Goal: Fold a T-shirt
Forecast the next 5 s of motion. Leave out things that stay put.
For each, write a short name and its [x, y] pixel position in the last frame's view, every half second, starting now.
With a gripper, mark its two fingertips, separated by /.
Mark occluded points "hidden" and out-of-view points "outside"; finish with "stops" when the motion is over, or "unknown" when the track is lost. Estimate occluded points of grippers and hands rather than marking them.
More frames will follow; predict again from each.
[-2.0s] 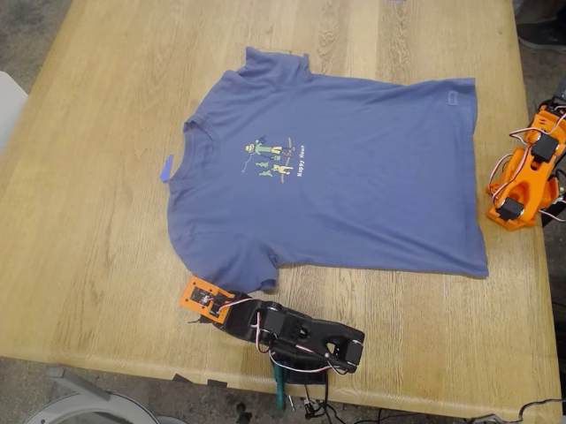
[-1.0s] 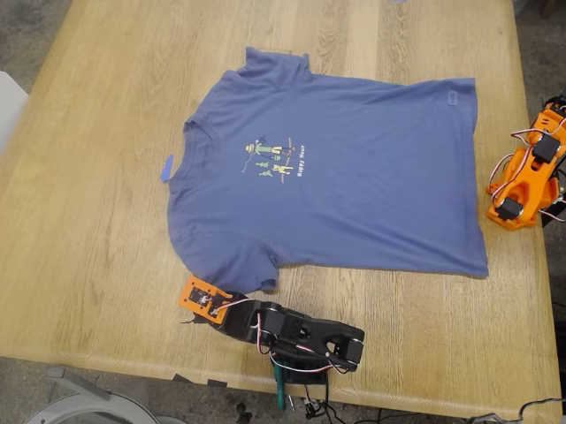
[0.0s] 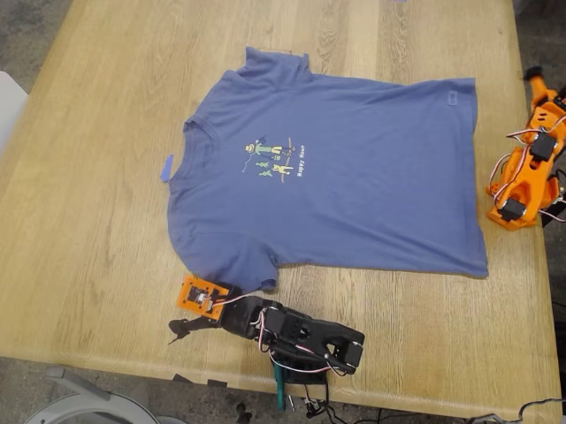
left gripper: [174, 327]/[195, 303] [189, 334]/[205, 302] [196, 323]/[209, 285] [197, 262]/[214, 228] [194, 226]/[213, 192] [181, 219]/[201, 187] [169, 212]/[189, 182] [166, 212]/[186, 183] [168, 213]/[187, 185] [175, 207]/[184, 193] [188, 205]/[193, 196]
right gripper: [532, 72]/[561, 96] [477, 91]/[513, 90] [459, 118]/[486, 99] [440, 140]/[451, 112] [402, 155]/[405, 125] [386, 165]/[387, 136] [370, 175]/[370, 148] [364, 181]/[363, 155] [369, 185]/[369, 161] [357, 198]/[356, 173] [349, 209]/[347, 185]

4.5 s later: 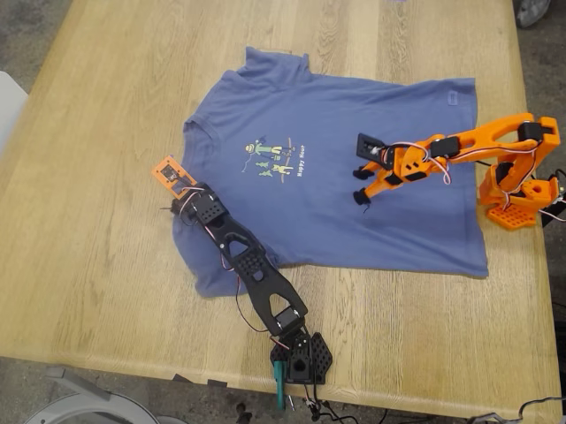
blue T-shirt: [325, 175] [326, 175] [328, 175] [326, 175] [323, 174] [325, 172] [332, 165] [344, 156] [355, 152] [366, 150] [372, 149]
left gripper: [175, 207]/[184, 193] [188, 205]/[193, 196] [192, 199]/[195, 190] [195, 196]/[198, 189] [200, 197]/[203, 190] [216, 179]/[219, 174] [246, 159]/[251, 155] [302, 151]/[308, 148] [354, 161]/[360, 161] [403, 176]/[409, 178] [427, 190]/[433, 194]
right gripper: [357, 198]/[356, 173] [349, 209]/[347, 185] [347, 214]/[345, 191] [337, 214]/[337, 195] [322, 211]/[323, 197] [328, 205]/[328, 197] [342, 193]/[342, 186] [348, 170]/[349, 164] [356, 153]/[357, 147] [364, 137]/[365, 132] [368, 132]/[370, 126]

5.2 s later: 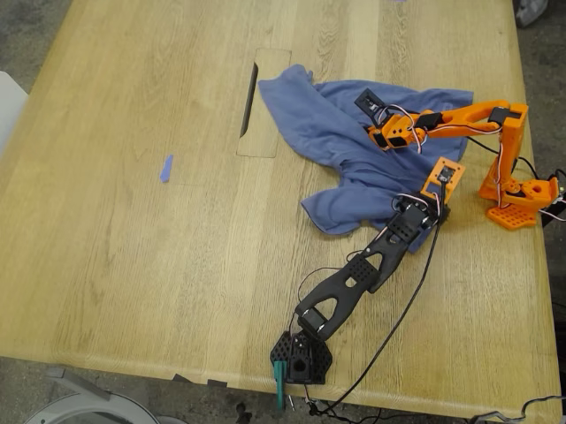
blue T-shirt: [373, 149] [373, 149] [372, 149] [373, 150] [375, 150] [376, 151] [376, 151] [374, 148] [370, 142] [366, 135] [362, 125]
left gripper: [430, 196]/[436, 200] [434, 215]/[447, 227] [405, 197]/[435, 218] [406, 193]/[432, 211] [410, 187]/[433, 204] [415, 185]/[430, 195] [414, 183]/[421, 188] [404, 180]/[411, 185] [383, 163]/[391, 168] [371, 142]/[379, 146] [355, 124]/[364, 128]
right gripper: [369, 132]/[371, 127] [370, 132]/[371, 126] [370, 132]/[371, 127] [371, 133]/[372, 128] [371, 133]/[372, 128] [371, 133]/[373, 128] [373, 133]/[375, 127] [375, 127]/[377, 122] [375, 116]/[376, 110] [372, 99]/[374, 93] [371, 74]/[375, 67]

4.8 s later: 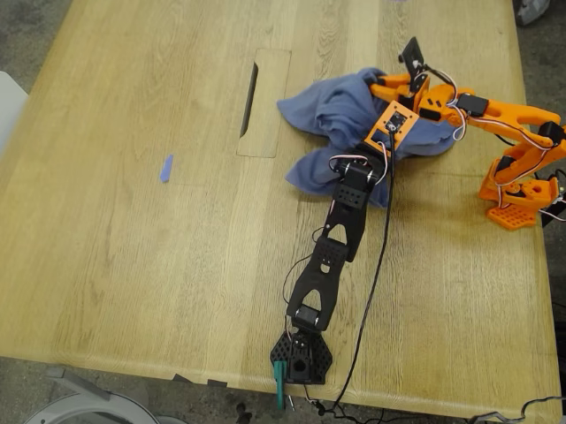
blue T-shirt: [364, 132] [358, 116] [363, 106] [376, 91] [392, 89] [408, 92] [426, 101] [445, 118] [464, 136] [460, 150] [431, 159]
left gripper: [365, 130]/[374, 134] [339, 114]/[349, 118] [326, 96]/[338, 99] [330, 78]/[341, 80] [334, 68]/[346, 71] [348, 62]/[360, 66] [375, 67]/[387, 71] [400, 83]/[411, 88] [425, 98]/[435, 104] [417, 113]/[427, 119] [372, 127]/[381, 131]
right gripper: [368, 86]/[371, 79] [375, 56]/[381, 48] [393, 31]/[401, 23] [418, 8]/[427, 4] [446, 3]/[456, 0] [475, 5]/[485, 2] [496, 16]/[505, 11] [504, 35]/[513, 29] [511, 53]/[520, 47] [491, 72]/[499, 65] [443, 88]/[451, 81]

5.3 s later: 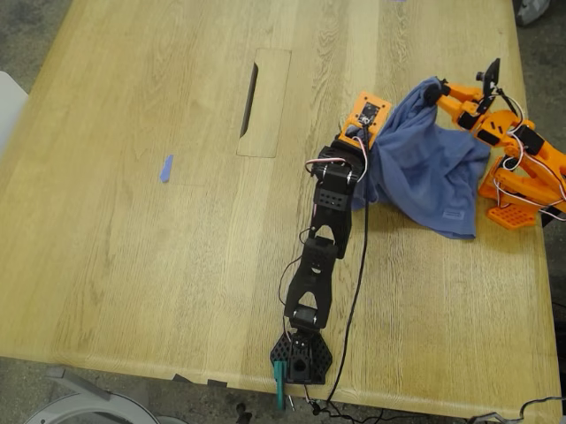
blue T-shirt: [419, 163] [411, 167] [408, 169] [401, 167] [387, 165] [362, 177] [357, 178] [355, 179] [359, 179] [366, 178] [371, 176]
left gripper: [354, 134]/[363, 138] [336, 143]/[345, 145] [327, 156]/[334, 157] [309, 157]/[317, 157] [286, 159]/[294, 159] [252, 166]/[260, 165] [247, 168]/[255, 166] [257, 167]/[265, 166] [289, 163]/[297, 163] [328, 161]/[336, 163] [358, 165]/[366, 168]
right gripper: [428, 94]/[436, 87] [421, 98]/[428, 91] [412, 101]/[419, 94] [393, 95]/[399, 88] [373, 81]/[379, 73] [369, 63]/[375, 56] [363, 67]/[369, 59] [356, 78]/[363, 68] [346, 99]/[357, 83] [337, 112]/[349, 94] [332, 118]/[344, 99]

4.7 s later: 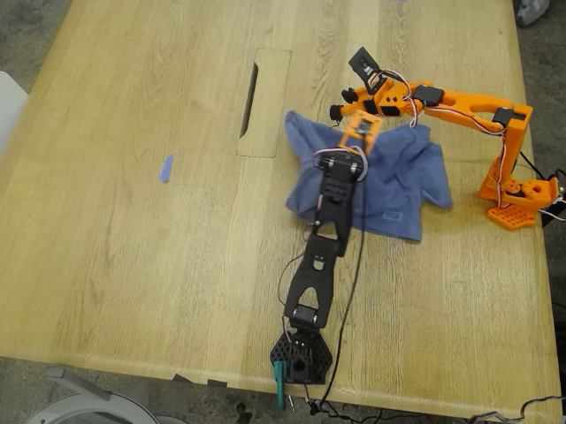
left gripper: [344, 162]/[352, 164] [366, 166]/[373, 170] [376, 169]/[383, 172] [376, 169]/[383, 172] [376, 169]/[383, 172] [376, 169]/[383, 172] [376, 169]/[383, 172] [376, 169]/[383, 172] [376, 169]/[383, 172] [377, 168]/[384, 171] [387, 169]/[394, 173]
right gripper: [333, 113]/[346, 95] [332, 121]/[343, 101] [331, 120]/[343, 102] [332, 113]/[347, 97] [334, 106]/[352, 95] [340, 107]/[363, 106] [334, 109]/[360, 112] [336, 115]/[353, 117] [343, 119]/[349, 118] [350, 110]/[355, 109] [368, 104]/[373, 103]

